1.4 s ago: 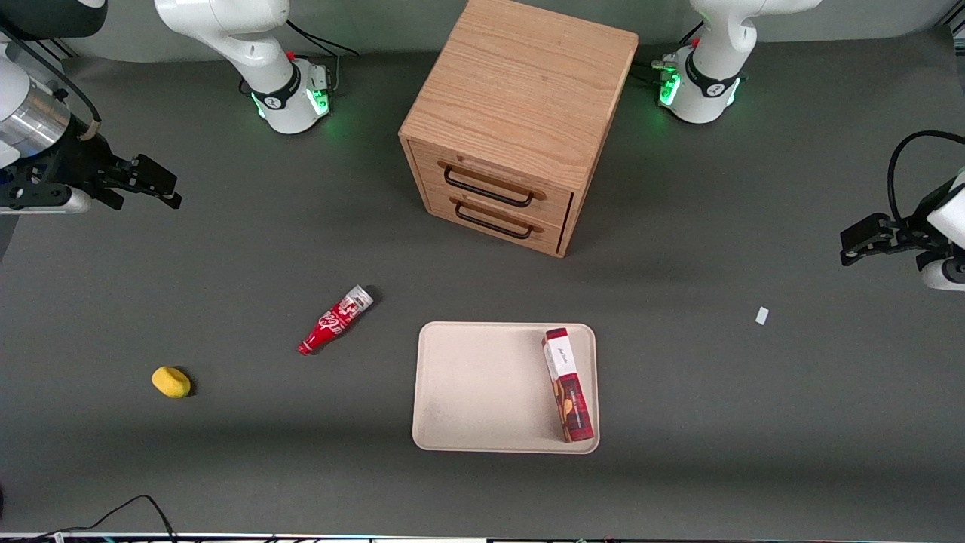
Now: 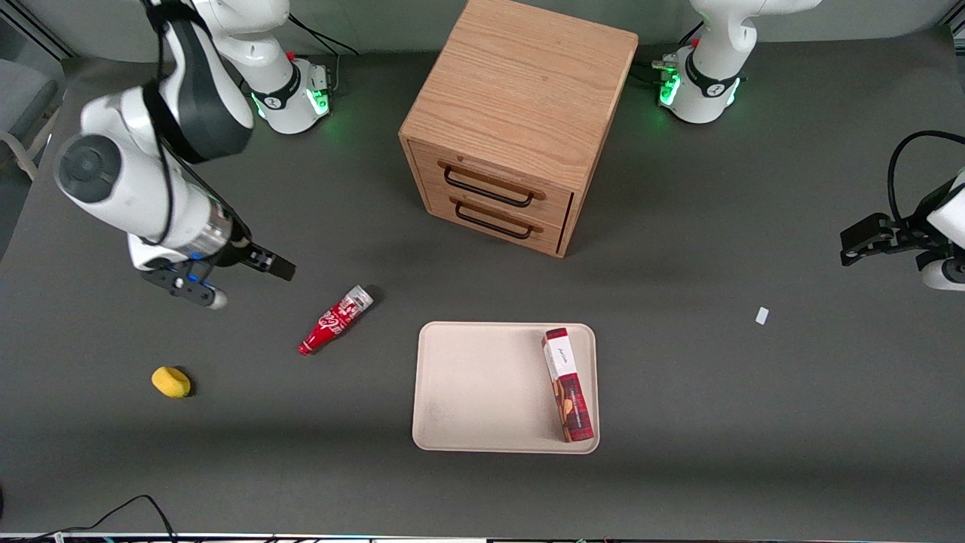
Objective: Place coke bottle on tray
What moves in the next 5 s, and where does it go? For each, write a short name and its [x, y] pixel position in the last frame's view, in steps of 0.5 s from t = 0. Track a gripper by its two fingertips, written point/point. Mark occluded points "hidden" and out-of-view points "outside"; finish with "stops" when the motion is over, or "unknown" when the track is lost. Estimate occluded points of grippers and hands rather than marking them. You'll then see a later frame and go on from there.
red coke bottle: [336, 320] [336, 320] [336, 320] [336, 320] [335, 320] [325, 333] [342, 357] [400, 381] [437, 394] [447, 398] [448, 400]
gripper: [250, 258]/[291, 276] [298, 279]/[328, 307] [323, 292]/[347, 319] [331, 300]/[353, 326] [338, 309]/[351, 324] [326, 318]/[342, 334] [323, 342]/[349, 348] [410, 376]/[435, 373] [435, 381]/[458, 378] [436, 389]/[458, 387] [429, 391]/[462, 388]

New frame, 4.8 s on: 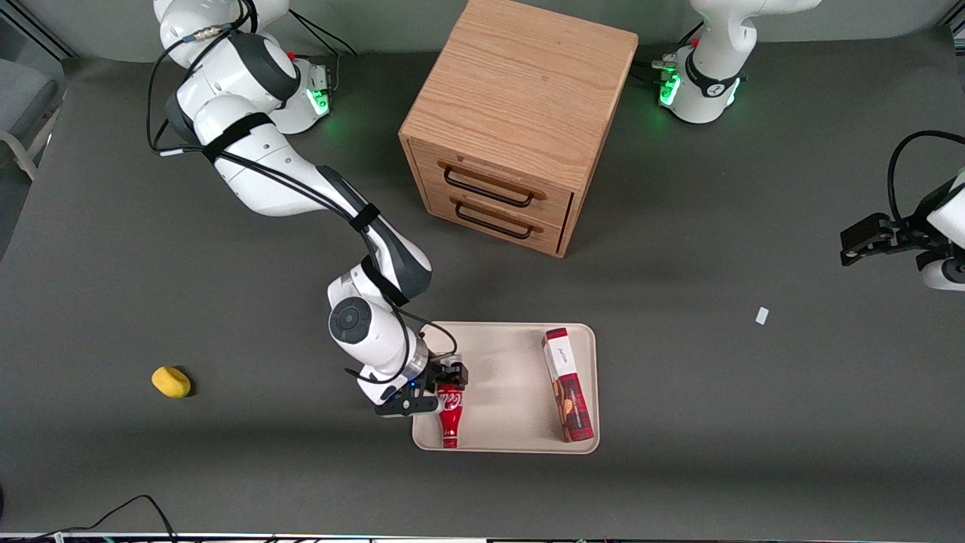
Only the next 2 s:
gripper: [435, 390]/[462, 387] [426, 393]/[459, 390] [416, 397]/[456, 394] [312, 375]/[359, 373] [193, 291]/[247, 293]

